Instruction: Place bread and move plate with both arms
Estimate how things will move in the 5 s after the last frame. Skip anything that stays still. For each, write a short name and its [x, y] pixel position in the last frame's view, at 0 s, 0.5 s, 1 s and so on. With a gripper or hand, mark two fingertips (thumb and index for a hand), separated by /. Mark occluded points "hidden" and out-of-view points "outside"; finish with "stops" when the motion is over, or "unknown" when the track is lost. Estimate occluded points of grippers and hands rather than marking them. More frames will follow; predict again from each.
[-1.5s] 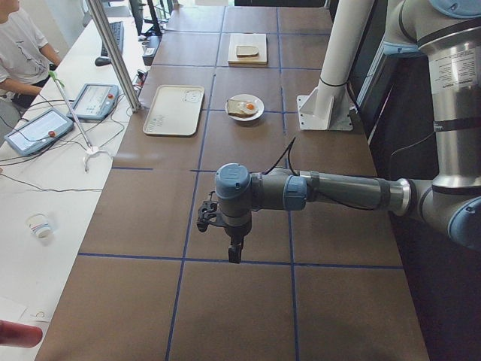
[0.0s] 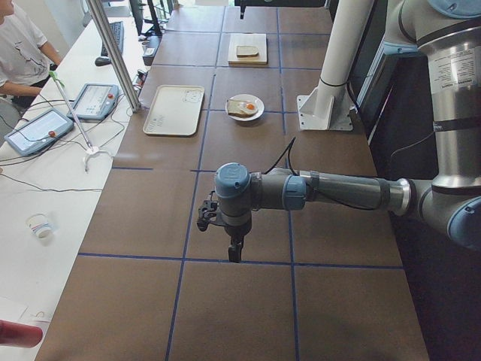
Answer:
plain bread slice: [247, 51] [247, 51] [247, 51] [247, 51] [247, 52] [248, 52] [248, 53] [248, 52] [247, 52] [246, 56] [243, 71]
robot's right gripper: [241, 28]/[241, 26] [242, 42]/[243, 40] [241, 48]/[242, 46] [241, 51]/[241, 49] [241, 52]/[241, 50] [241, 52]/[241, 51] [242, 52]/[242, 52] [242, 50]/[242, 50] [242, 47]/[242, 47] [236, 47]/[236, 47] [228, 58]/[228, 58]

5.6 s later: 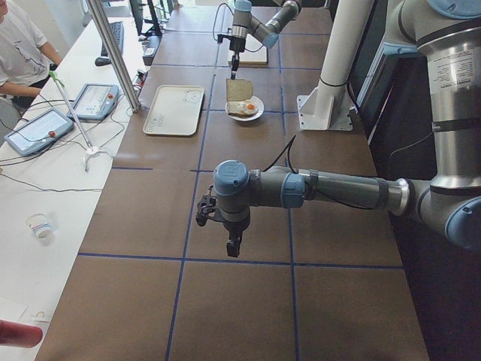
plain bread slice: [239, 89] [240, 97] [241, 103] stops
hand (person's right) on the left: [47, 90]/[50, 94] [47, 90]/[50, 94] [47, 90]/[50, 94] [47, 90]/[50, 94] [47, 90]/[50, 94] [47, 90]/[50, 94] [47, 90]/[50, 94] [47, 90]/[50, 94] [47, 90]/[50, 94] [47, 90]/[50, 94] [38, 85]/[41, 91]
robot's left gripper: [236, 253]/[242, 228] [236, 253]/[242, 228] [236, 253]/[242, 227] [236, 253]/[242, 227] [235, 251]/[241, 225] [220, 242]/[229, 218] [200, 230]/[213, 208] [208, 209]/[220, 188] [224, 173]/[228, 153] [236, 140]/[233, 121] [250, 124]/[246, 107]
robot's right gripper: [233, 82]/[233, 82] [236, 93]/[236, 93] [236, 95]/[236, 95] [236, 97]/[236, 97] [234, 96]/[233, 93] [223, 73]/[222, 67] [226, 38]/[222, 31] [242, 13]/[237, 6] [249, 10]/[245, 4] stops

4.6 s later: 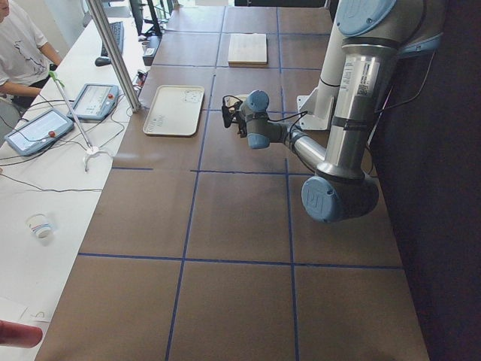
plain bread slice: [242, 105] [242, 105] [242, 105] [242, 105] [242, 104] [242, 103] [241, 102] [221, 97] [199, 92] [185, 98] [171, 103]
white round plate: [245, 108] [245, 108] [245, 108] [245, 108] [245, 107] [245, 106] [244, 105] [225, 99] [204, 94] [190, 100] [175, 106]
bread slice with fried egg: [242, 108] [242, 108] [242, 108] [242, 108] [242, 108] [242, 107] [241, 106] [222, 100] [200, 96] [185, 101] [171, 107]
hand (person's right) on the left: [47, 90]/[50, 94] [35, 84]/[39, 90] [33, 71]/[40, 80] [32, 58]/[44, 68] [33, 49]/[46, 60] [38, 48]/[47, 56] [44, 47]/[49, 53] [42, 44]/[47, 50] stops
hand (person's left) on the right: outside outside outside outside [28, 50]/[24, 56] [38, 52]/[38, 59] [48, 54]/[52, 63] [50, 51]/[54, 59] stops
robot's left gripper: [239, 133]/[236, 115] [251, 125]/[247, 107] [249, 125]/[246, 113] [247, 125]/[244, 117] [247, 124]/[246, 118] [248, 122]/[247, 118] [248, 114]/[248, 113] [239, 105]/[239, 105] [205, 105]/[205, 104] [183, 112]/[183, 111] [184, 117]/[180, 110]

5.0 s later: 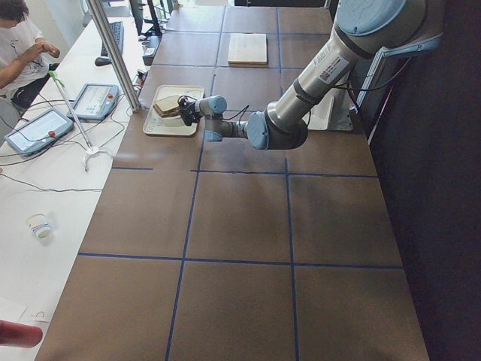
hand (person's right) on the left: [43, 42]/[49, 47] [42, 43]/[48, 47] [43, 45]/[48, 48] [46, 47]/[51, 51] [46, 47]/[52, 51] [45, 47]/[51, 51] [41, 48]/[47, 53] [32, 50]/[37, 56] stops
hand (person's left) on the right: [52, 50]/[55, 56] [51, 46]/[55, 48] [52, 45]/[57, 46] [55, 51]/[60, 54] [54, 52]/[60, 55] [53, 53]/[59, 56] [44, 49]/[47, 51] [24, 39]/[19, 36] [21, 37]/[15, 33] [26, 38]/[21, 35] [29, 38]/[25, 36]
robot's left gripper: [184, 117]/[180, 109] [199, 116]/[190, 100] [205, 133]/[199, 115] [191, 173]/[194, 153] [180, 229]/[191, 210] [204, 251]/[213, 227] [232, 257]/[236, 232] [233, 256]/[239, 231] [236, 262]/[242, 236] stops

